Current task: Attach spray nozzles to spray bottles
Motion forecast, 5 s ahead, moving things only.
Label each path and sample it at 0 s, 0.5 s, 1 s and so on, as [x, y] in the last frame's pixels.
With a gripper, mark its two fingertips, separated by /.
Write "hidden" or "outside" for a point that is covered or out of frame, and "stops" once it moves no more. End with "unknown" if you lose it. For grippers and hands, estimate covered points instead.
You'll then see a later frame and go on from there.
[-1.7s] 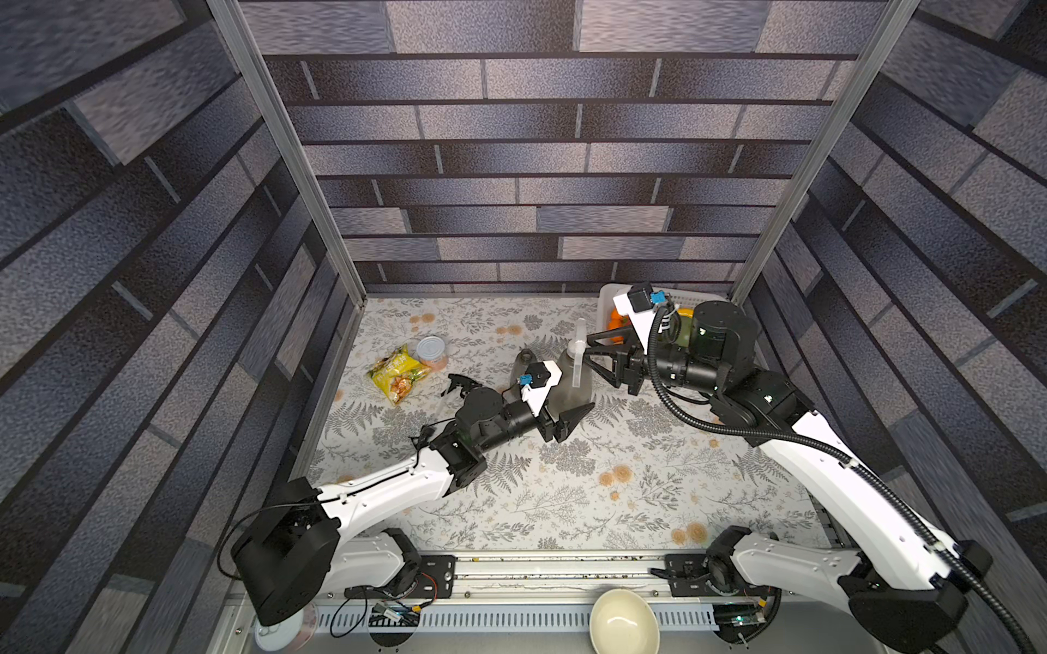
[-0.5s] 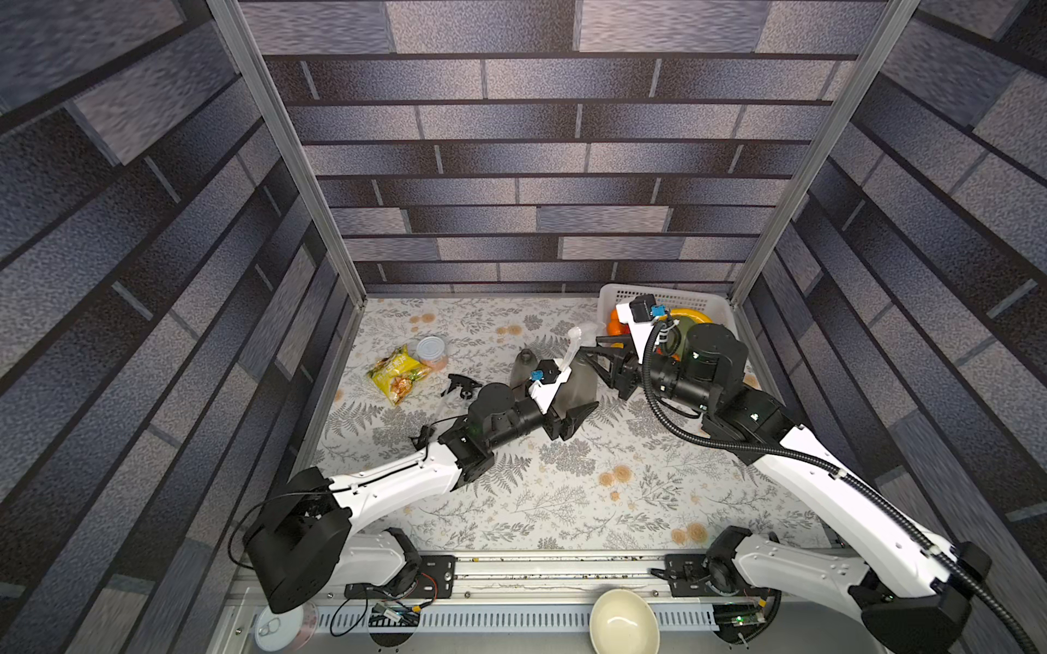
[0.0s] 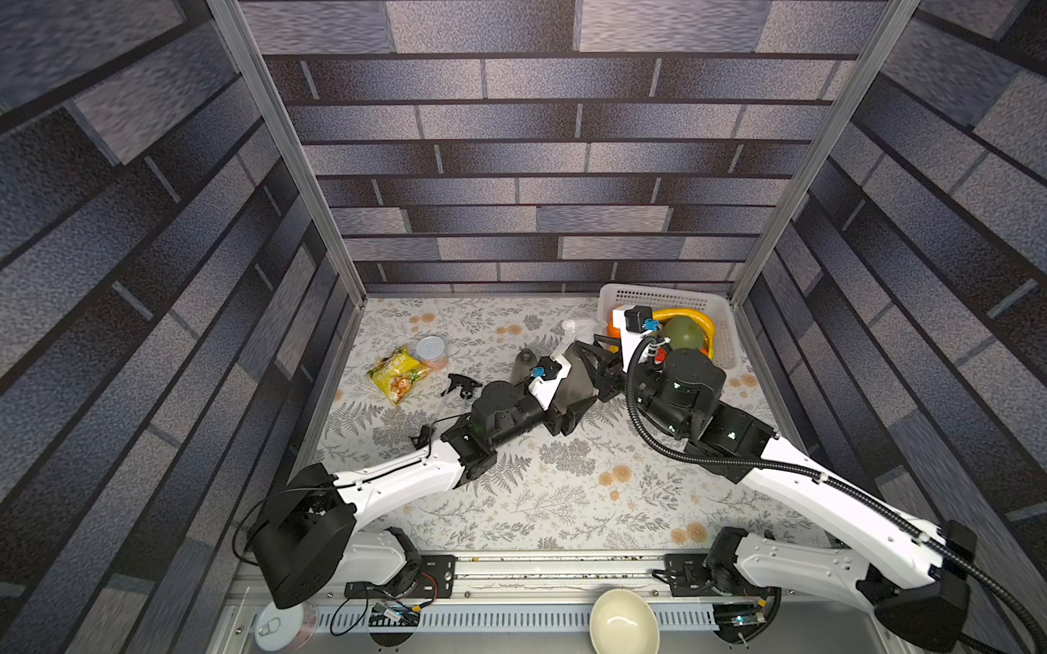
robot's right gripper: [576, 344]/[588, 338] [573, 342]/[587, 339] [572, 342]/[589, 337] [569, 348]/[594, 340] [575, 367]/[603, 352] [592, 367]/[611, 340] [577, 363]/[589, 339] [571, 355]/[579, 339] [571, 353]/[576, 342] [565, 352]/[574, 343] [555, 341]/[570, 336]

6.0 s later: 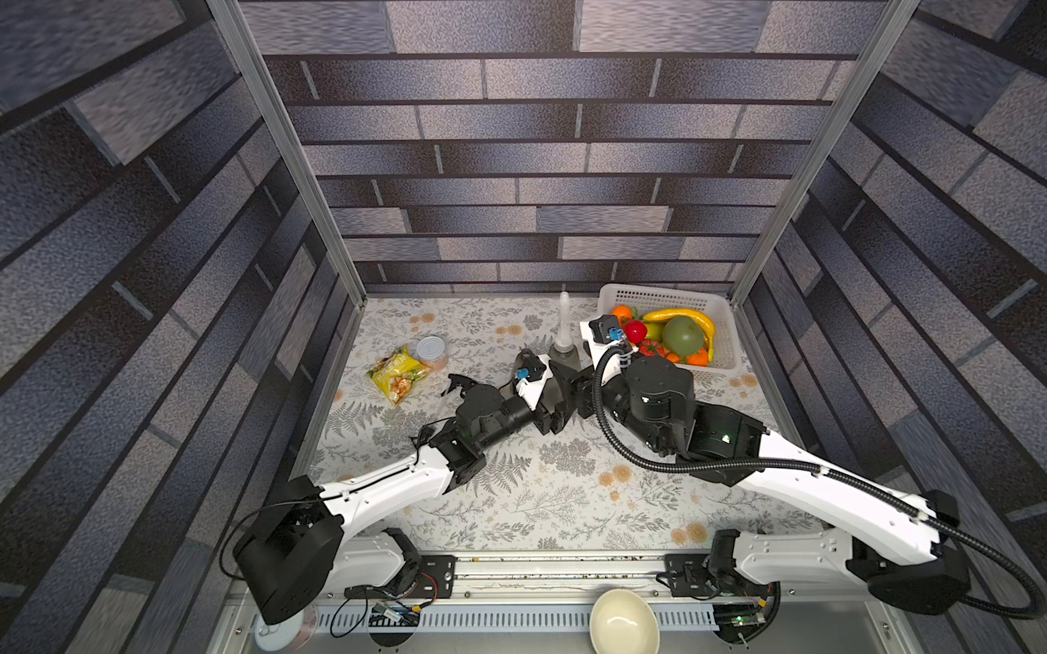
white spray nozzle: [564, 322] [569, 326] [573, 331] [576, 330] [580, 327] [585, 328] [585, 328] [580, 324] [576, 325] [581, 334] [586, 339]
robot's left gripper: [561, 368]/[586, 396] [564, 372]/[586, 401] [569, 380]/[589, 411] [570, 379]/[590, 410] [571, 376]/[592, 406] [565, 376]/[588, 403] [565, 372]/[589, 399] [565, 366]/[588, 393] [567, 369]/[588, 397] [575, 384]/[591, 415] [577, 385]/[593, 416]
robot's right gripper: [550, 362]/[582, 345] [592, 375]/[611, 355] [575, 363]/[582, 343] [570, 355]/[574, 344] [569, 352]/[575, 342] [567, 346]/[579, 340] [566, 342]/[585, 337] [569, 362]/[596, 350] [603, 370]/[639, 348] [586, 351]/[604, 316] [578, 352]/[586, 331]

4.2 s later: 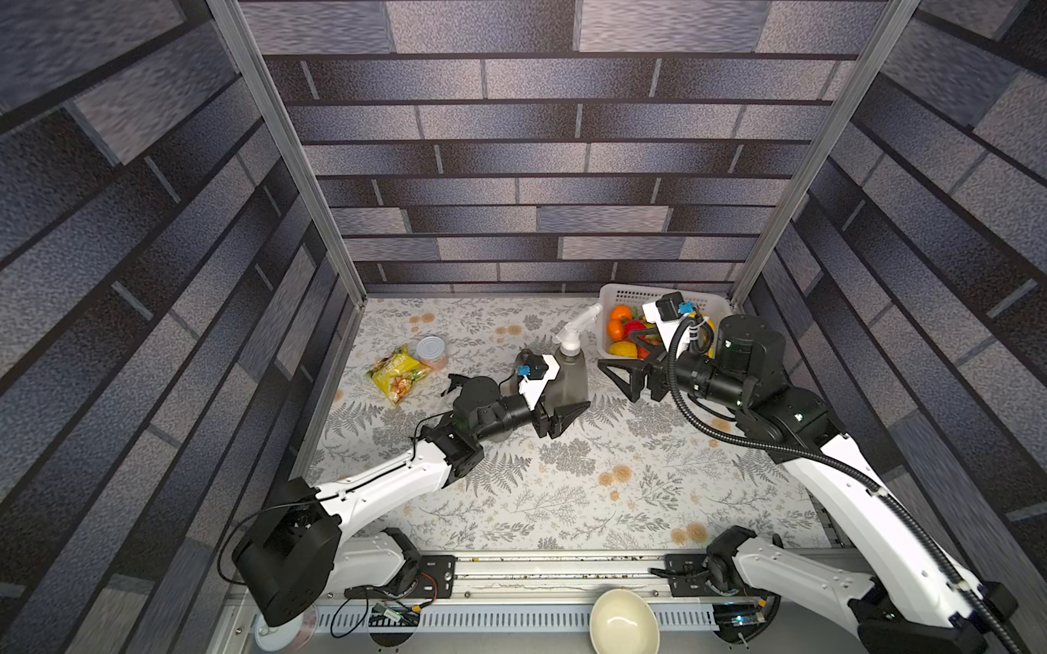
white spray nozzle: [578, 329] [584, 337] [587, 340] [586, 344] [584, 345] [583, 350] [579, 352] stops
robot's right gripper: [600, 363]/[629, 336] [580, 351]/[593, 321] [577, 359]/[585, 339] [577, 378]/[586, 358] [584, 392]/[593, 373] [572, 406]/[580, 389] [549, 409]/[557, 393] [582, 406]/[592, 391] [582, 374]/[593, 360] [579, 366]/[590, 351] [573, 362]/[581, 352]

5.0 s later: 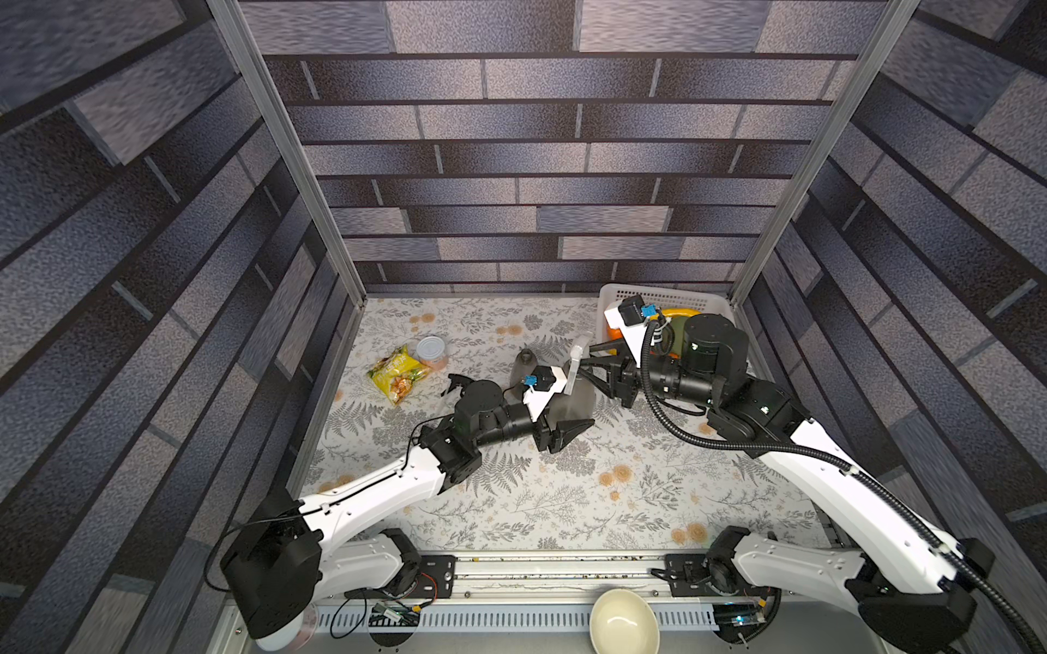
white spray nozzle: [576, 358] [576, 356] [573, 348] [571, 348] [566, 347] [568, 350] [569, 347] [574, 343] [578, 338] [578, 338] [568, 334]
robot's left gripper: [577, 390]/[594, 423] [575, 392]/[592, 422] [571, 387]/[591, 416] [571, 384]/[591, 413] [572, 381]/[591, 413] [574, 383]/[590, 416] [570, 376]/[592, 416] [569, 383]/[593, 425] [569, 376]/[593, 412] [569, 377]/[591, 411] [562, 372]/[585, 404]
robot's right gripper: [573, 362]/[581, 352] [572, 363]/[580, 355] [571, 354]/[583, 350] [567, 363]/[595, 351] [561, 395]/[591, 364] [552, 396]/[571, 373] [552, 395]/[568, 376] [554, 391]/[570, 373] [556, 385]/[572, 369] [554, 385]/[574, 364] [567, 391]/[588, 367]

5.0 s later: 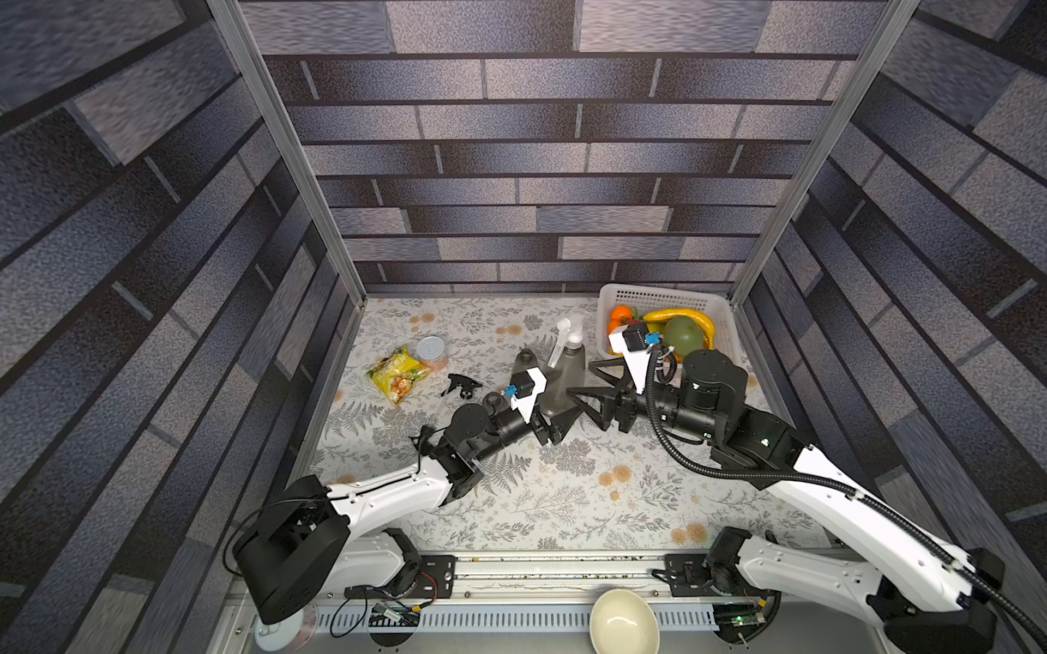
robot's right gripper: [567, 391]/[588, 367] [579, 357]/[593, 339] [571, 348]/[581, 336] [569, 342]/[576, 334] [572, 337]/[584, 332] [572, 325]/[588, 322] [576, 341]/[606, 330] [591, 351]/[605, 337] [570, 338]/[576, 331] stops

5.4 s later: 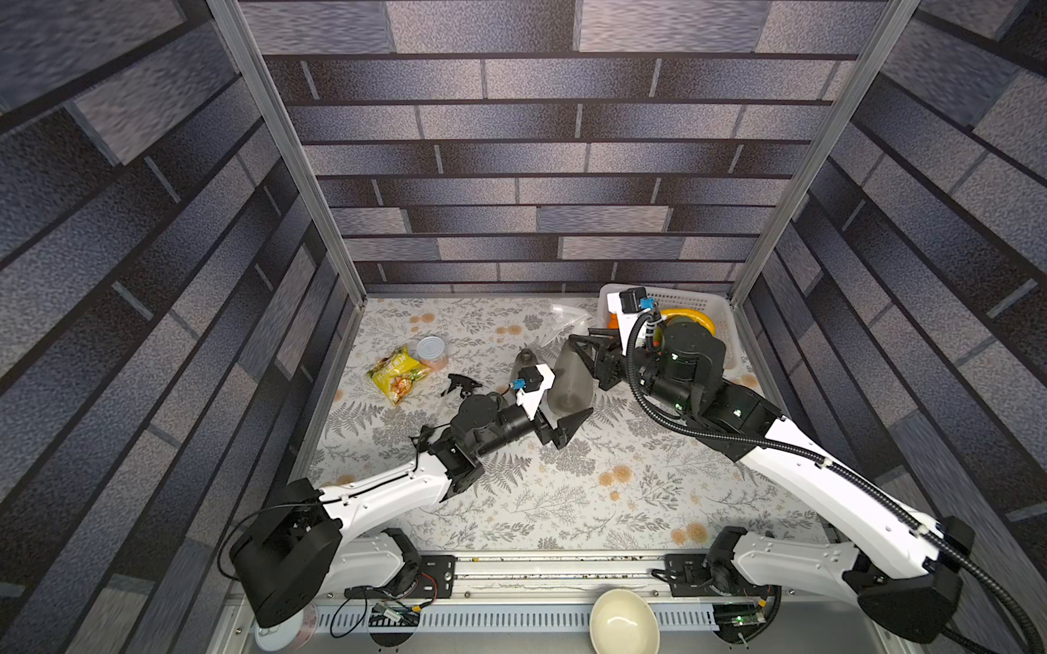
translucent grey spray bottle: [571, 378] [568, 349] [571, 356] [571, 360] stops
robot's left gripper: [564, 372]/[592, 410] [518, 385]/[553, 417] [473, 380]/[515, 401] [469, 382]/[511, 401] [469, 384]/[511, 403] [469, 383]/[511, 403] [472, 384]/[515, 403] [461, 381]/[504, 396] [372, 395]/[401, 372] [403, 416]/[428, 390] [399, 419]/[427, 393]
robot's right gripper: [572, 336]/[582, 331] [577, 310]/[589, 305] [570, 329]/[582, 326] [572, 336]/[583, 334] [572, 341]/[589, 340] [569, 346]/[596, 344] [570, 347]/[598, 343] [579, 354]/[609, 350] [616, 362]/[641, 359] [562, 383]/[589, 370] [493, 409]/[518, 386]

